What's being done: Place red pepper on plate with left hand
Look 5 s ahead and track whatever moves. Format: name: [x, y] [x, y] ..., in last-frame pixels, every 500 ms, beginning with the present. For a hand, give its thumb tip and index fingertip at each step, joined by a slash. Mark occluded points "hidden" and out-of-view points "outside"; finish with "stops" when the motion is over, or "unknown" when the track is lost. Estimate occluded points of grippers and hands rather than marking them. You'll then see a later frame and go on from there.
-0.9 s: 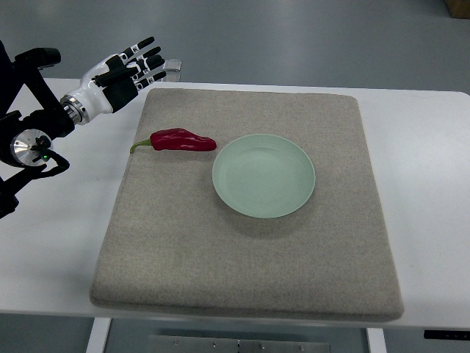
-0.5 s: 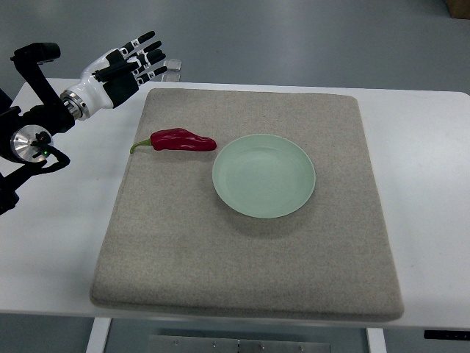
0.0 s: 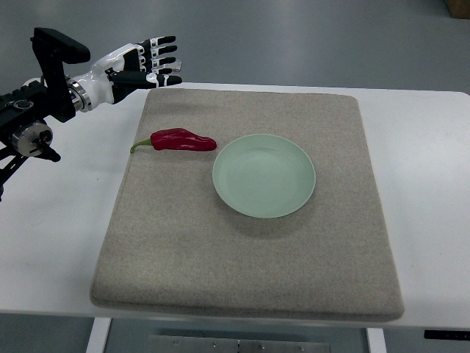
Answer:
red pepper: [178, 140] [178, 140] [178, 140] [180, 140] [189, 132] [204, 120] [229, 126] [262, 155] [262, 159] stops
black and white robot hand: [181, 80]/[175, 38] [171, 145]/[191, 94] [176, 156]/[199, 108] [179, 151]/[195, 124] [190, 141]/[204, 124] [207, 128]/[219, 115] [234, 135]/[245, 123] [264, 166]/[280, 148] [258, 180]/[287, 136] [235, 130]/[246, 71] [172, 80]/[182, 36]

